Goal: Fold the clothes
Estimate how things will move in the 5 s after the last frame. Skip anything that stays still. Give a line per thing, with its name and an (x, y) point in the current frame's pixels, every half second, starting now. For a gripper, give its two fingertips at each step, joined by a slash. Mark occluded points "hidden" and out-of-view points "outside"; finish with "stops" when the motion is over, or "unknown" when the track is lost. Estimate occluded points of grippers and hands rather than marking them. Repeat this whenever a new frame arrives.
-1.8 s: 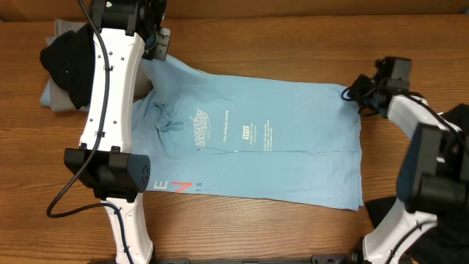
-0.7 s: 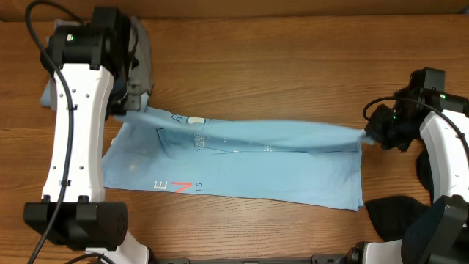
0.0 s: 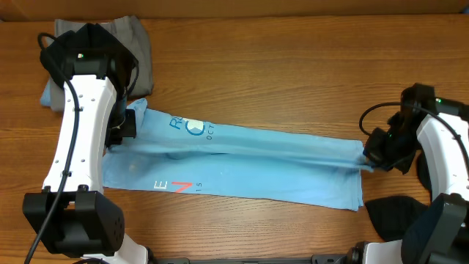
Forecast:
robot's left gripper: (108, 148)/(108, 148) (102, 150)/(113, 150) (105, 142)/(118, 141) (119, 130)/(133, 128) (129, 122)/(139, 121) (133, 112)/(145, 112) (134, 116)/(138, 116) (140, 116)/(147, 115) (139, 124)/(139, 124) (116, 127)/(122, 126) (115, 141)/(123, 139)
robot's right gripper: (368, 166)/(368, 167) (363, 174)/(380, 185) (350, 156)/(367, 168) (344, 147)/(364, 161) (342, 152)/(360, 166) (340, 159)/(356, 173) (340, 164)/(350, 173) stops

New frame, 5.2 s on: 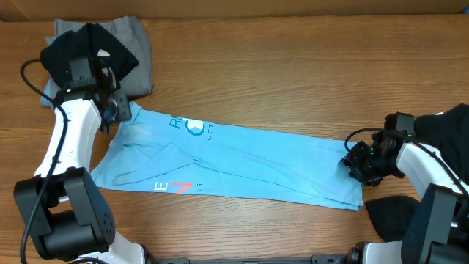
light blue printed T-shirt: (224, 161) (224, 161) (224, 161) (224, 161) (224, 161) (224, 161) (224, 161) (224, 161) (228, 160) (251, 155) (253, 153)
robot's left gripper: (110, 114)/(125, 111) (128, 104)/(139, 103) (130, 109)/(130, 109) (110, 114)/(114, 113) (97, 111)/(109, 107) (92, 116)/(107, 111) (99, 124)/(114, 118) stops
robot's right gripper: (340, 163)/(350, 173) (340, 162)/(350, 172) (340, 162)/(350, 172) (340, 162)/(350, 172) (340, 161)/(350, 172) (344, 150)/(358, 164) (355, 160)/(372, 176) (350, 168)/(359, 176) (350, 168)/(350, 169) (389, 144)/(389, 144) (345, 111)/(345, 111)

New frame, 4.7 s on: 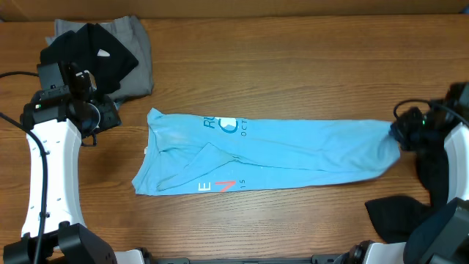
light blue printed T-shirt: (260, 153) (247, 153) (234, 154) (222, 154) stops
robot's left gripper: (97, 124)/(116, 116) (97, 124)/(117, 115) (97, 124)/(117, 115) (97, 124)/(118, 115) (98, 125)/(119, 116) (98, 125)/(119, 116) (98, 125)/(119, 116) (97, 125)/(119, 116) (96, 129)/(118, 120) (96, 129)/(119, 120) (100, 140)/(130, 127)
robot's right gripper: (389, 130)/(389, 130) (295, 117)/(295, 117) (253, 128)/(259, 131) (245, 125)/(262, 132) (268, 151)/(269, 151) (221, 173)/(221, 173) (270, 159)/(270, 159) (233, 171)/(233, 171) (258, 160)/(258, 160) (223, 184)/(223, 184) (244, 147)/(244, 147)

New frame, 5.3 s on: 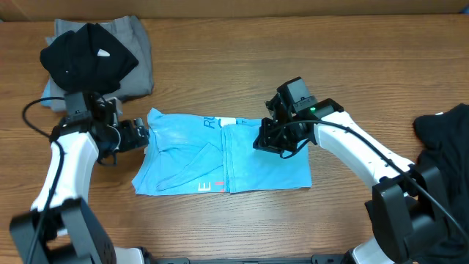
light blue printed T-shirt: (222, 154) (222, 154) (222, 154) (224, 154) (213, 156) (197, 156) (210, 156) (215, 158) (217, 159) stops
robot's left gripper: (118, 146)/(148, 135) (139, 149)/(160, 142) (156, 151)/(176, 148) (166, 149)/(179, 147) (166, 166)/(167, 166) (142, 126)/(142, 126) (206, 138)/(207, 138) (226, 146)/(246, 150) (201, 131)/(216, 133) (199, 150)/(200, 150) (246, 186)/(246, 186)
robot's right gripper: (254, 146)/(256, 147) (258, 146)/(260, 146) (259, 145)/(260, 146) (267, 140)/(268, 140) (284, 129)/(285, 130) (289, 124)/(291, 125) (289, 124)/(291, 125) (289, 124)/(291, 125) (288, 124)/(292, 125) (289, 129)/(293, 130) (289, 129)/(293, 130)

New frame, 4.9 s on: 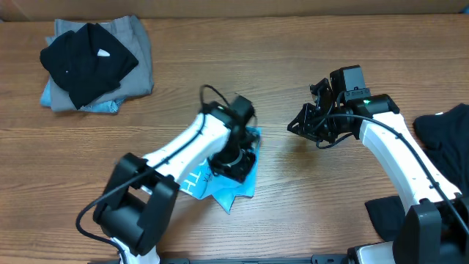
light blue printed T-shirt: (218, 162) (218, 162) (218, 162) (220, 167) (220, 167) (227, 166) (231, 166) (233, 166) (237, 168) (241, 169) (245, 161)
robot's left gripper: (241, 179)/(241, 179) (219, 157)/(219, 158) (225, 179)/(225, 179) (231, 162)/(232, 162) (218, 135)/(218, 135) (264, 143)/(264, 143) (256, 139)/(256, 139) (202, 116)/(202, 116) (199, 121)/(207, 122) (214, 129)/(226, 131) (239, 124)/(240, 124)
robot's right gripper: (289, 129)/(293, 130) (288, 128)/(293, 130) (288, 128)/(293, 130) (288, 128)/(293, 130) (288, 128)/(293, 130) (288, 129)/(293, 131) (287, 128)/(294, 131) (246, 151)/(246, 152) (265, 182)/(265, 182) (271, 178)/(271, 179) (266, 154)/(268, 154)

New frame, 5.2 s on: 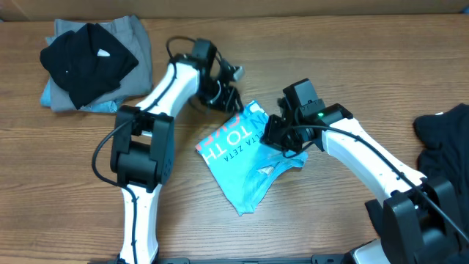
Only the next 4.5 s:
light blue printed T-shirt: (246, 155) (246, 155) (246, 155) (256, 153) (261, 150) (265, 147) (265, 147) (270, 152) (265, 143) (216, 88)
robot's left gripper: (235, 107)/(242, 108) (205, 89)/(220, 91) (225, 122)/(231, 124) (214, 124)/(223, 128) (216, 115)/(231, 120) (226, 119)/(243, 125) (228, 127)/(249, 131) (261, 151)/(275, 153) (263, 155)/(265, 156) (189, 62)/(191, 62)
robot's right gripper: (261, 141)/(263, 141) (259, 143)/(260, 144) (269, 172)/(272, 174) (295, 151)/(297, 153) (304, 127)/(306, 129) (286, 152)/(290, 155) (287, 160)/(290, 163) (287, 160)/(290, 162) (294, 169)/(295, 170) (302, 142)/(304, 143)

